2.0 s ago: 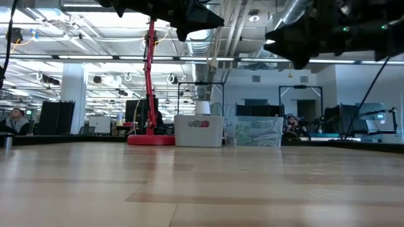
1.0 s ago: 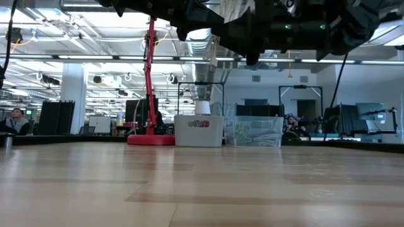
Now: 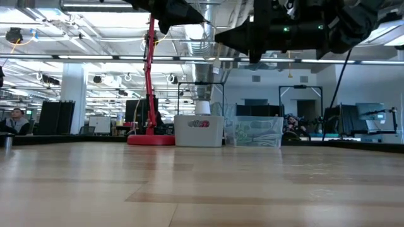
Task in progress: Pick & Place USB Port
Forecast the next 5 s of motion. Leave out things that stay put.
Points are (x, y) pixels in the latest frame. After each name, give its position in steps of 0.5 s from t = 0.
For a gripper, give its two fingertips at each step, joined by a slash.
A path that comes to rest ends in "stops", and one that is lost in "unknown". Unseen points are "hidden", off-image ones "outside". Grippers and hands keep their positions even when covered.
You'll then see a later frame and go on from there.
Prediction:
bundled white USB cable: (215, 35) (218, 43) (239, 68) (254, 90) (253, 115) (249, 127) stops
robot's left gripper: (201, 19)/(201, 19) (199, 24)/(200, 19) (180, 35)/(180, 30) (172, 7)/(170, 1) (171, 6)/(170, 0) (170, 8)/(169, 2) (171, 8)/(170, 2) outside outside outside outside
robot's right gripper: (215, 40)/(215, 40) (219, 47)/(219, 47) (244, 76)/(244, 76) (260, 101)/(260, 101) (261, 106)/(262, 106) (256, 96)/(258, 97) (250, 60)/(251, 61) (252, 50)/(253, 52) (252, 52)/(253, 54) (255, 38)/(255, 40) (283, 22)/(281, 25)

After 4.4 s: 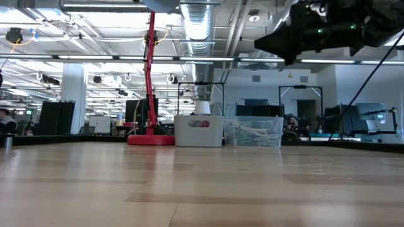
robot's left gripper: outside outside outside outside outside outside outside (83, 1)/outside outside outside (68, 6)/outside
robot's right gripper: (253, 44)/(253, 46) (276, 27)/(274, 30) (306, 5)/(304, 9) outside outside outside/(342, 2) outside outside (333, 18)/(329, 21) (336, 16)/(331, 20) (339, 21)/(334, 25)

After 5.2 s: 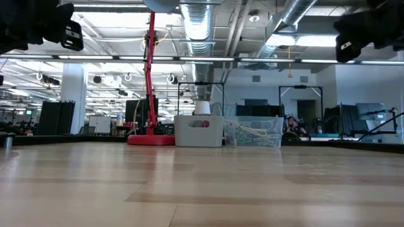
white lampshade: (203, 108) (196, 108) (191, 108) stops
robot's left gripper: (71, 8)/(58, 2) (71, 10)/(58, 4) (71, 11)/(58, 5) (72, 14)/(58, 8) (84, 23)/(74, 18) (84, 22)/(74, 17) (85, 22)/(74, 16) (80, 18)/(68, 12) stops
robot's right gripper: (341, 21)/(335, 25) (343, 22)/(337, 25) (342, 35)/(336, 38) (343, 41)/(337, 44) stops

